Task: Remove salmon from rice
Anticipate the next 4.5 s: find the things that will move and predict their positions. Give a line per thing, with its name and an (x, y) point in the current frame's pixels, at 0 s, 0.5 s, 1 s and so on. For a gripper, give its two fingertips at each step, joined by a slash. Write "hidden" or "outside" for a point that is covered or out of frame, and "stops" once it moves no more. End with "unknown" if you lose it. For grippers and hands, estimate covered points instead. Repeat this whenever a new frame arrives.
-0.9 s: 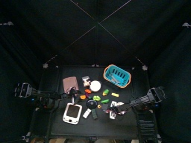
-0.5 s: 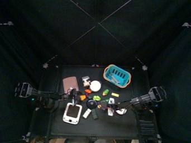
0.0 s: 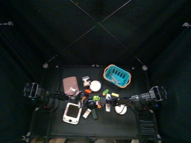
robot's left gripper: (91, 98)/(90, 105) (96, 99)/(95, 106) (98, 100)/(97, 107) (98, 100)/(98, 107) (98, 101)/(98, 108) (99, 101)/(98, 108) (99, 101)/(98, 107) (99, 101)/(98, 107) (97, 101)/(97, 106) (97, 101)/(96, 106)

